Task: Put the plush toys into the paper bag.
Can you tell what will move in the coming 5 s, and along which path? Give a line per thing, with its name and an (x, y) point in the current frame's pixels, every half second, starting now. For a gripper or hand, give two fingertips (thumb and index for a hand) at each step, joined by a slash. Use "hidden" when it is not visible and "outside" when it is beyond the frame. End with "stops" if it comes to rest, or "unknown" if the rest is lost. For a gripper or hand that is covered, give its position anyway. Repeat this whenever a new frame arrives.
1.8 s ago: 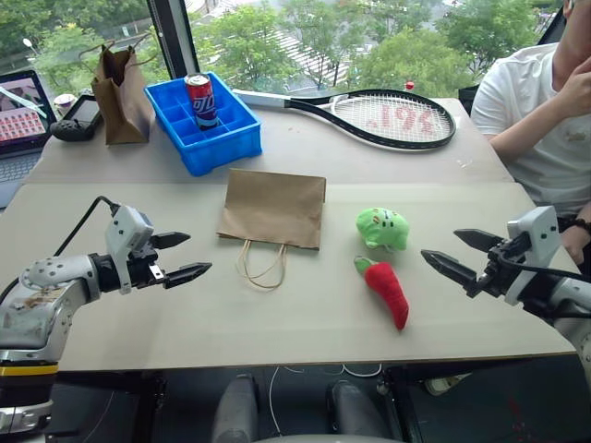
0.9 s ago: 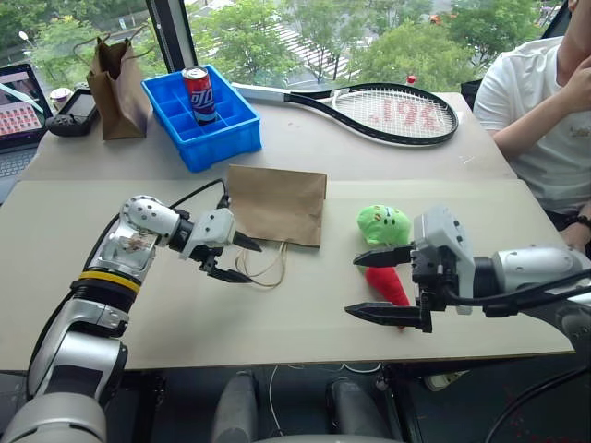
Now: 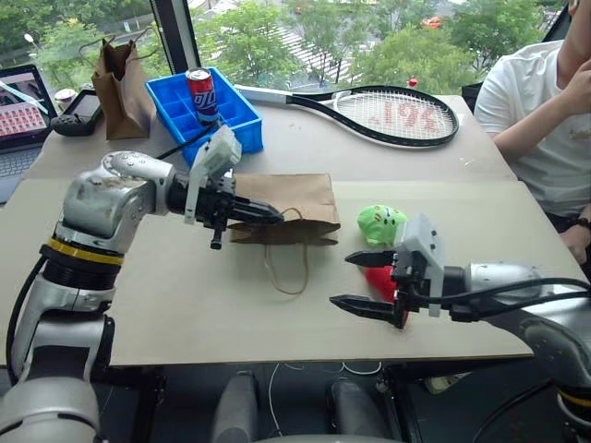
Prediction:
brown paper bag: (283, 209) (288, 217) (293, 225) (279, 226) (276, 229) (278, 232) (280, 233) (281, 232) (275, 228) (269, 226) (270, 227)
red chili plush toy: (386, 286) hidden hidden (380, 286) (382, 285) (383, 285) (388, 282) (371, 257) (325, 235) (291, 235) (290, 236)
left gripper: (284, 216)/(283, 220) (303, 177)/(301, 181) (322, 138)/(320, 142) (315, 106)/(314, 109) (319, 146)/(317, 150) (329, 179)/(327, 183) (333, 187)/(331, 190) (334, 183)/(332, 186) (340, 176)/(339, 179) (344, 170)/(342, 173) (339, 166)/(337, 169)
right gripper: (344, 258)/(329, 299) (326, 251)/(314, 277) (307, 244)/(299, 255) (297, 247)/(290, 255) (305, 232)/(298, 241) (372, 251)/(352, 266) (410, 283)/(393, 294) (388, 267)/(381, 274) (333, 240)/(327, 247) (316, 230)/(306, 239) (369, 216)/(349, 229)
human hand on the right: (565, 243)/(581, 263) (561, 240)/(578, 260) (558, 238)/(575, 257) (555, 236)/(573, 256) (558, 238)/(575, 258) (559, 238)/(577, 258) (560, 238)/(577, 259) (562, 240)/(579, 260) (561, 239)/(579, 260) stops

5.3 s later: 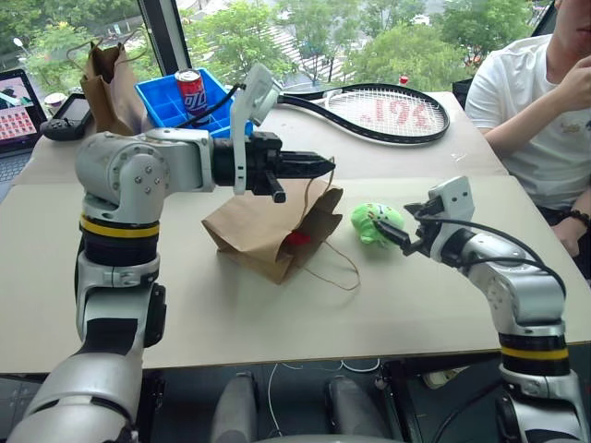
brown paper bag: (272, 228) (273, 226) (273, 223) (267, 230) (265, 227) (267, 227) (267, 226) (276, 220) (291, 212) (296, 228) (297, 230)
red chili plush toy: (289, 236) hidden hidden hidden hidden hidden hidden hidden (307, 204) (311, 215) (311, 218)
green plush toy: (377, 224) (357, 226) (327, 225) (307, 230) (296, 226) hidden (295, 221) hidden (300, 192) (308, 209) (307, 213)
left gripper: (336, 164)/(334, 167) (338, 161)/(336, 164) (341, 155)/(339, 159) (358, 163)/(356, 166) (350, 162)/(348, 164) (340, 165)/(338, 168) (339, 167)/(337, 170) (324, 139)/(323, 142) (302, 91)/(301, 94) (288, 110)/(291, 118) (253, 127)/(276, 155)
right gripper: (400, 208)/(374, 222) (369, 214)/(355, 225) (334, 212)/(325, 220) (309, 217)/(305, 224) (299, 219)/(295, 227) (340, 224)/(331, 229) (336, 273)/(328, 288) (335, 240)/(334, 244) (346, 170)/(345, 174) (354, 179)/(350, 189) (374, 163)/(360, 197)

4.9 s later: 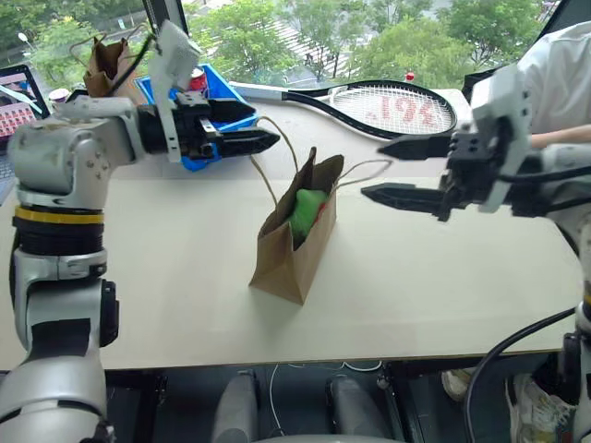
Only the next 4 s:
brown paper bag: (296, 230) (298, 228) (295, 227) (295, 226) (303, 225) (320, 235) (335, 255) (333, 250) (333, 250)
green plush toy: (307, 213) (309, 212) (303, 211) (300, 208) (310, 207) (334, 220) (355, 245) stops
left gripper: (257, 111)/(281, 138) (239, 191)/(256, 226) (245, 226)/(267, 260) (265, 230)/(290, 258) (278, 226)/(289, 239) (285, 224)/(285, 227) (281, 225)/(281, 235) (233, 210)/(236, 248) (197, 233)/(210, 267)
right gripper: (376, 150)/(360, 190) (365, 212)/(361, 225) (334, 231)/(334, 234) (305, 231)/(305, 233) (324, 238)/(324, 241) (383, 258)/(383, 261) (421, 280)/(421, 283) (433, 271)/(430, 276) (459, 234)/(450, 246)
human hand on the left: outside outside outside (564, 207)/(559, 219) (553, 201)/(551, 213) (563, 209)/(561, 222) (559, 199)/(556, 214) (554, 191)/(551, 204) (587, 188)/(580, 203)

